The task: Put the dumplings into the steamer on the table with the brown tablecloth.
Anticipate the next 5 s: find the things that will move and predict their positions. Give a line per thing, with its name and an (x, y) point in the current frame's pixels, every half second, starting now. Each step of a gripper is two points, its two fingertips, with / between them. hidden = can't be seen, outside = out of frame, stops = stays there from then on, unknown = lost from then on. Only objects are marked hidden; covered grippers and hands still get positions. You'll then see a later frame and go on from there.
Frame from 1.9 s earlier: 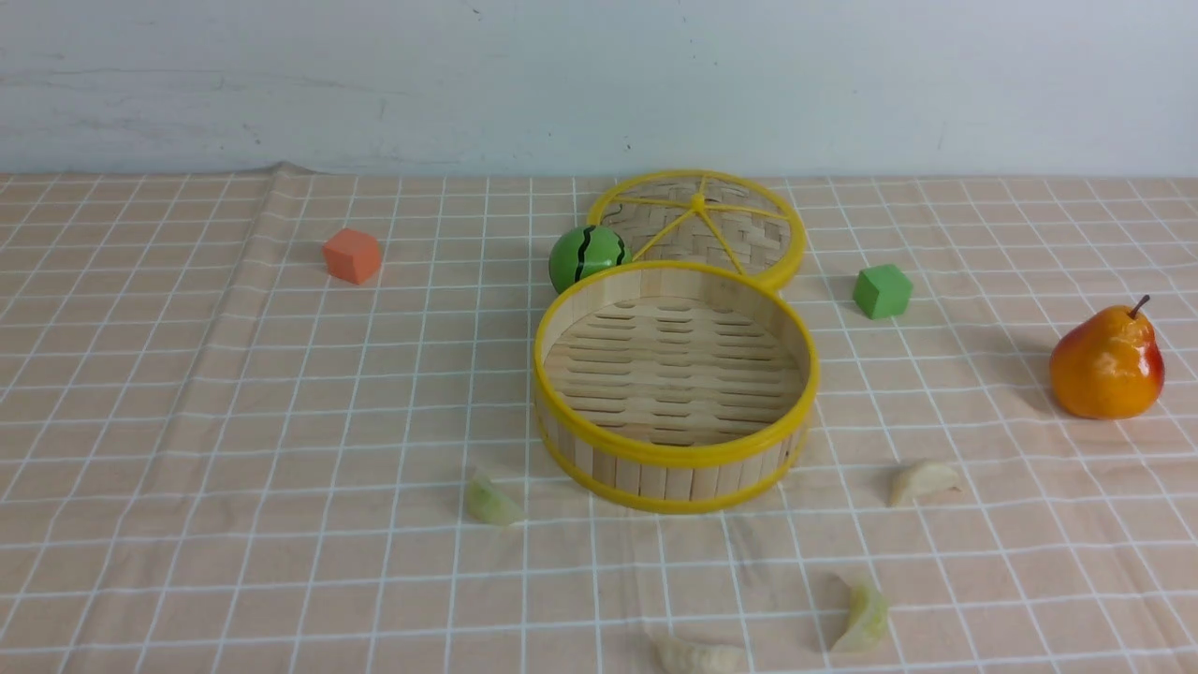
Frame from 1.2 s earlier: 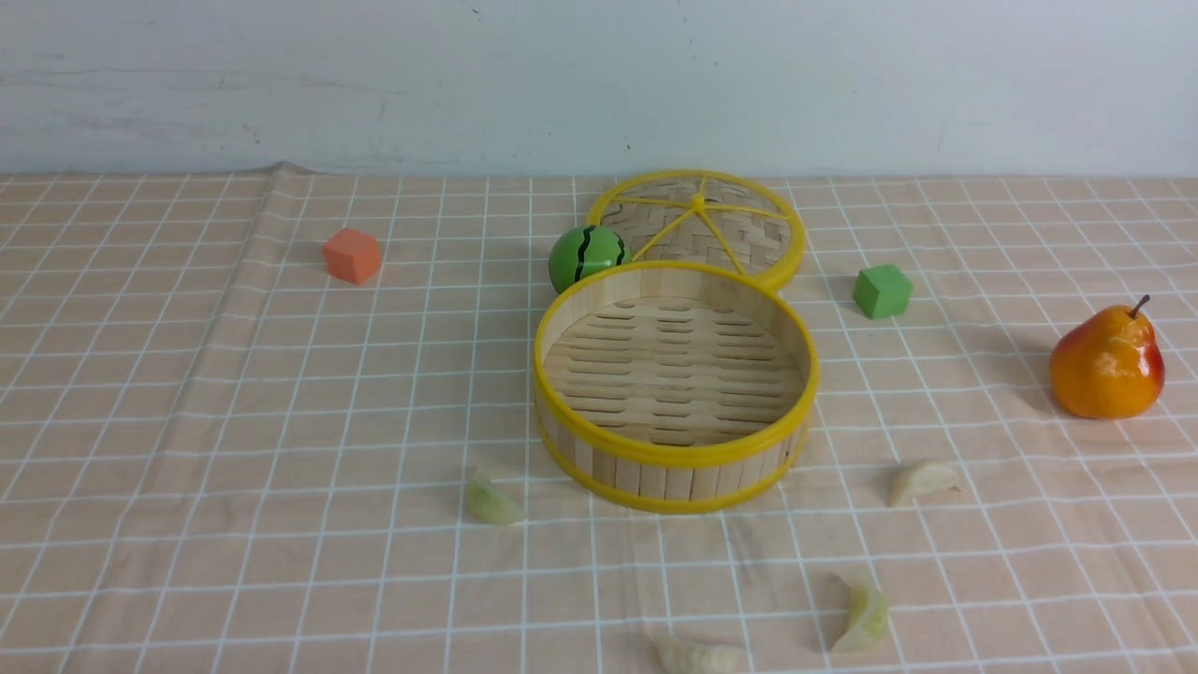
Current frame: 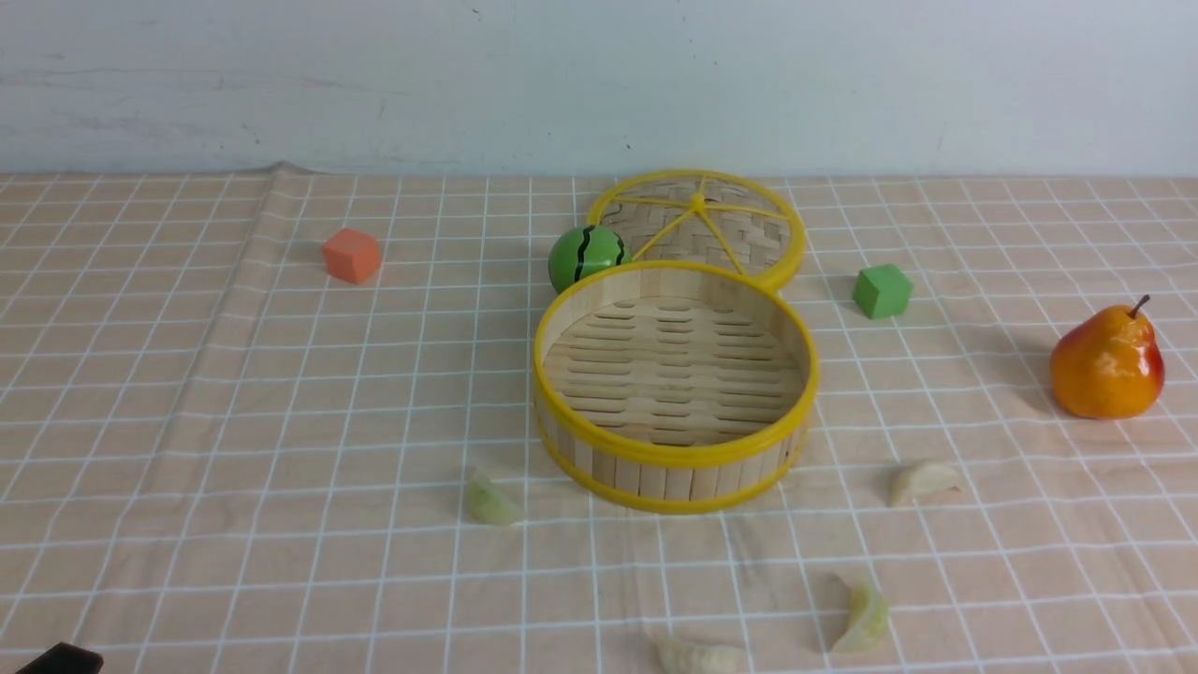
green dumpling: (490, 500) (490, 500) (490, 500) (489, 497) (484, 491) (479, 485) (533, 427) (605, 360) (607, 371) hidden hidden
robot's left gripper: outside/(85, 666) (25, 602)/(9, 571) (162, 516)/(162, 516) (296, 514)/(309, 517) (427, 492)/(519, 478) (470, 516)/(491, 512) (565, 315)/(590, 315) (599, 376)/(621, 379) (557, 309)/(622, 319) (668, 551)/(699, 628) (691, 629)/outside
robot's right gripper: outside outside (1080, 563)/(1080, 563) (1018, 671)/(1019, 669) (1050, 671)/(1052, 667) outside/(1080, 668) (1066, 660)/(1070, 652) outside/(1076, 664) (1135, 647)/(1142, 636) outside outside

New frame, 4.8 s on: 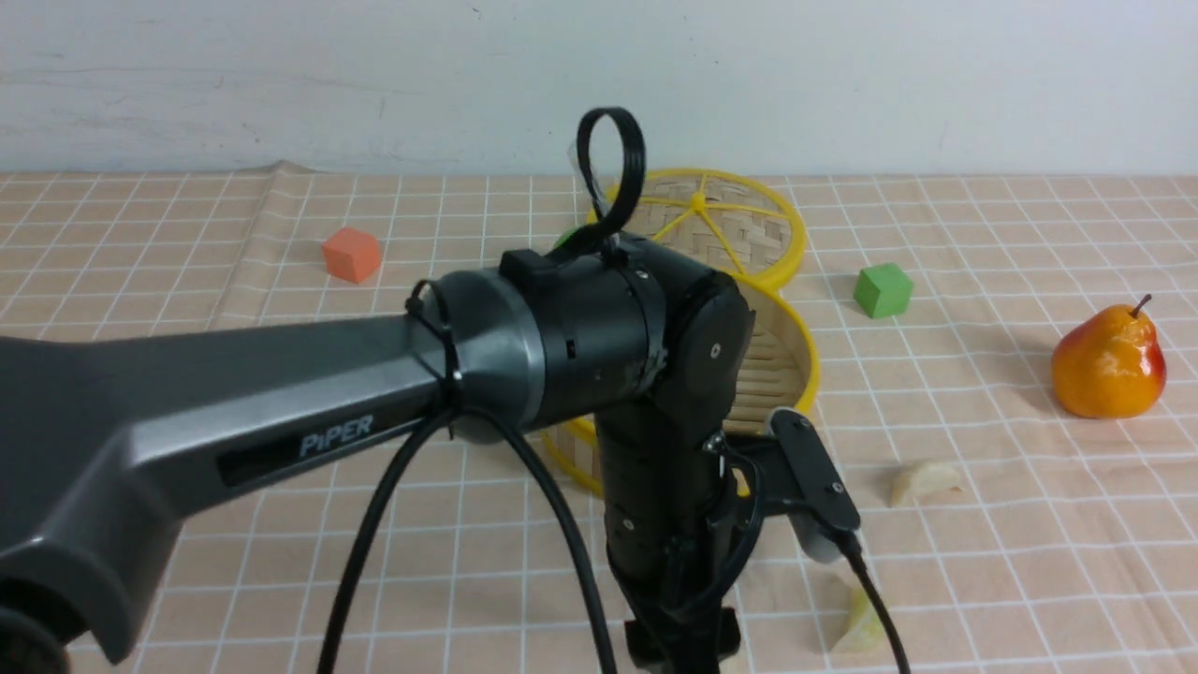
green dumpling: (863, 620) (863, 620) (863, 620) (863, 620) (863, 620) (863, 620) (851, 574) (831, 499) (811, 423) (751, 366) (730, 365)
robot's left gripper: (661, 614)/outside (702, 647)/outside (765, 415)/(787, 432) (679, 373)/(701, 380) (659, 311)/(709, 327) outside (231, 133)/(231, 133) (41, 519)/(41, 519) (37, 536)/(37, 536) (43, 539)/(43, 539) (50, 545)/(50, 545)
robot's right gripper: outside outside outside outside outside (1069, 544)/(1069, 544) (823, 577)/(897, 563) (825, 620)/(872, 612) (801, 461)/(832, 451) (734, 323)/(760, 316) (709, 361)/(755, 348)

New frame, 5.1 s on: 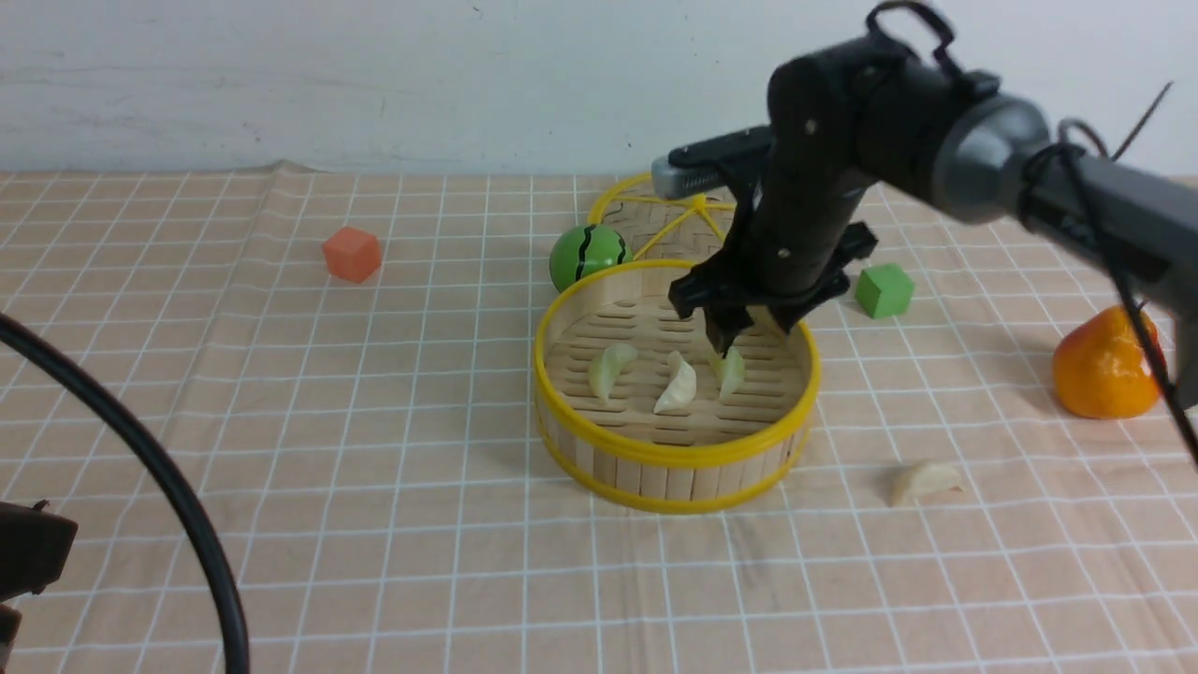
white dumpling: (925, 483) (925, 483) (920, 459) (915, 436) (910, 412) (719, 318) (663, 333) (660, 330) stops
robot's left gripper: (50, 545)/(50, 545) (51, 543)/(51, 543) (52, 545)/(53, 545) (56, 547)/(57, 548) (56, 548)/(57, 548) (57, 547)/(58, 548) (54, 545)/(55, 545) outside outside outside outside
robot's right gripper: (714, 345)/(771, 327) (917, 425)/(974, 387) (910, 509)/(943, 458) (903, 483)/(922, 454) (872, 412)/(892, 396) (674, 286)/(700, 273) (639, 318)/(667, 310) (681, 152)/(730, 137) (898, 39)/(898, 39) outside outside

